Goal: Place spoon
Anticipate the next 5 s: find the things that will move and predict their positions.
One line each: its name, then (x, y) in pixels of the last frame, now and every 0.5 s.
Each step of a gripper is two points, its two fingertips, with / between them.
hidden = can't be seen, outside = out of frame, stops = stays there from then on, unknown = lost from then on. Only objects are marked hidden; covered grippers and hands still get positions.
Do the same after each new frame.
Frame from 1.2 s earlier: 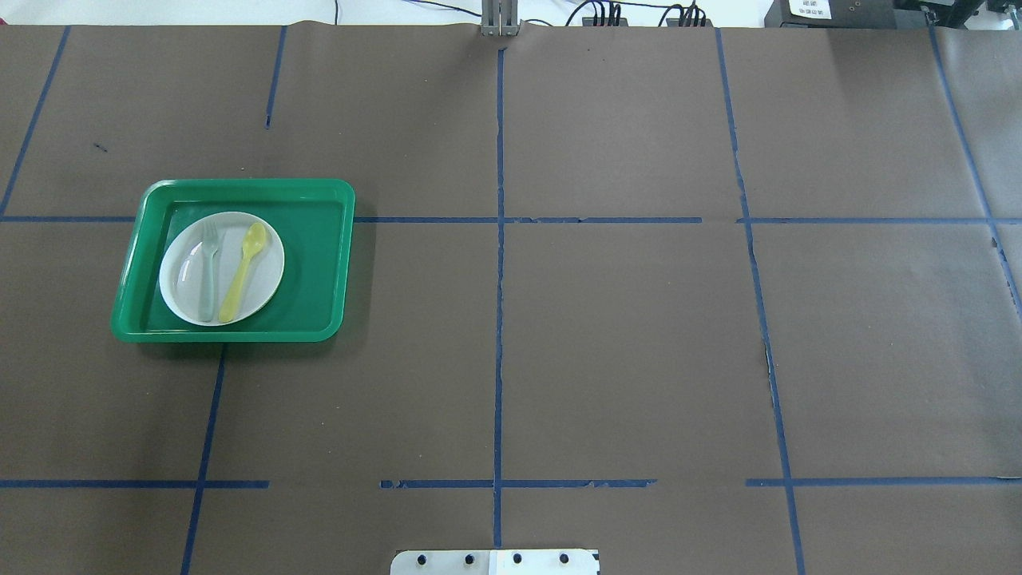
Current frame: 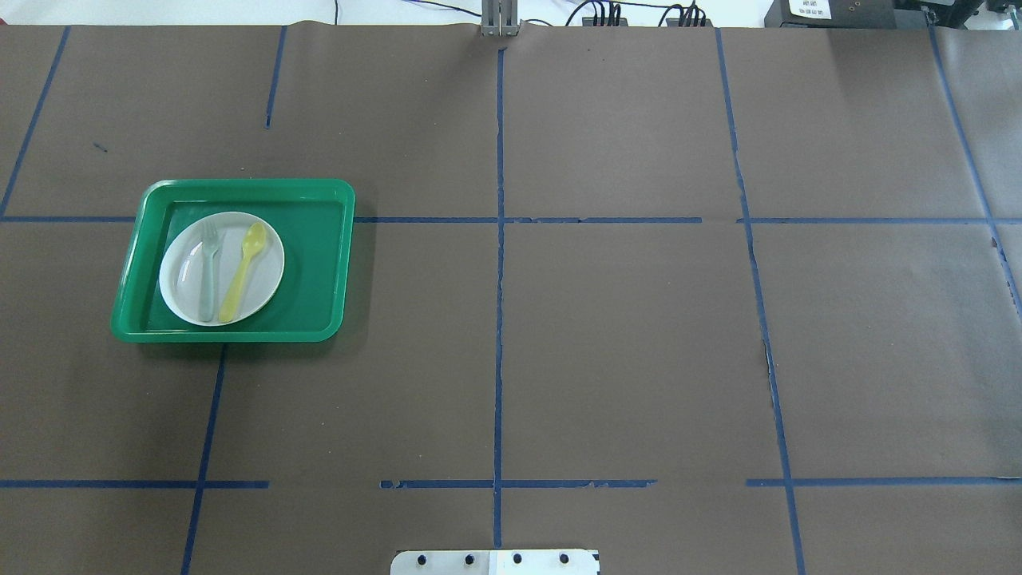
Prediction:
yellow plastic spoon: (243, 270) (243, 270) (243, 270) (243, 270) (243, 270) (243, 270) (244, 270) (243, 270) (261, 268) (288, 265) (316, 262)
robot's left gripper: outside outside/(45, 201) (139, 208)/(195, 216) (183, 237)/(235, 247) (201, 257)/(251, 269) (229, 269)/(251, 274) (235, 273)/(249, 277) (235, 274)/(247, 277) (230, 262)/(240, 264) (262, 240)/(273, 239) (310, 268)/(321, 267)

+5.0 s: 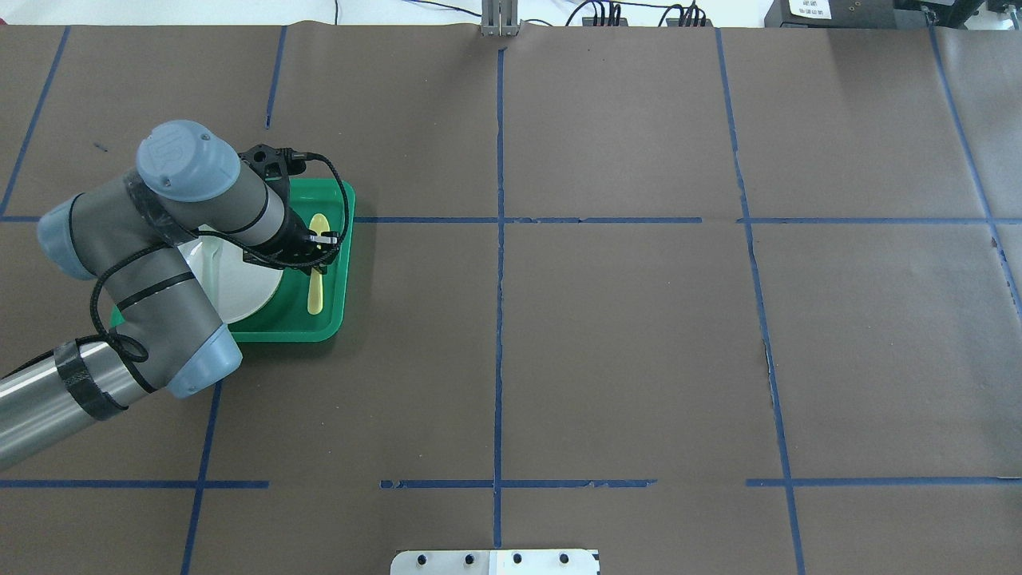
robot's left gripper: (310, 268)/(321, 267) (315, 275)/(327, 274) (289, 259)/(335, 256) (278, 224)/(327, 221) (194, 190)/(247, 195) outside/(57, 185) outside outside outside outside outside

